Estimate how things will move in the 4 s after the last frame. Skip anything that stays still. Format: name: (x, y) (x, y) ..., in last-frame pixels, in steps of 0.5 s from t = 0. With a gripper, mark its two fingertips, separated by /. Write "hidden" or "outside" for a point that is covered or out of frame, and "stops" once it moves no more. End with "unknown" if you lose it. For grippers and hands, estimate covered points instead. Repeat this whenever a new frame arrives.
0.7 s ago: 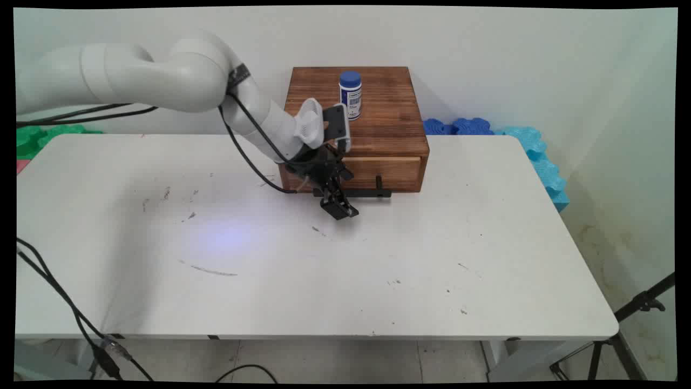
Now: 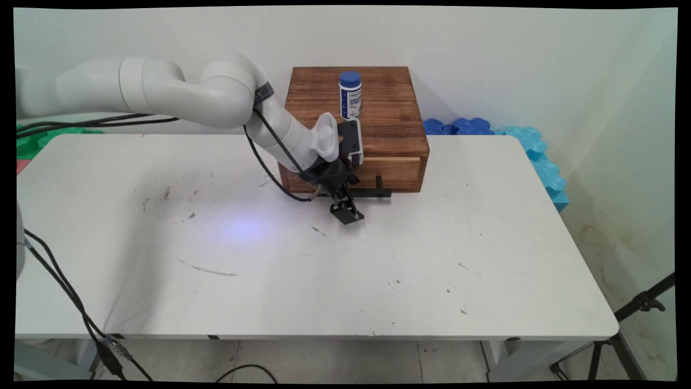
wooden drawer with black handle: (352, 151) (352, 153) (352, 155) (352, 160) (353, 171) (354, 182) (355, 193) (357, 206) (357, 216)
orange and black snack packet: hidden hidden hidden hidden hidden hidden (351, 175) (351, 187) (351, 196)
flat blue box: hidden hidden hidden hidden hidden hidden (359, 198) (360, 214) (360, 225)
black robot gripper: (361, 218)/(356, 182) (360, 224)/(355, 187) (360, 230)/(355, 193) (359, 241)/(354, 202) (358, 260)/(353, 220) (356, 279)/(352, 237) (354, 300)/(350, 255) (352, 323)/(348, 274) (351, 339)/(348, 287)

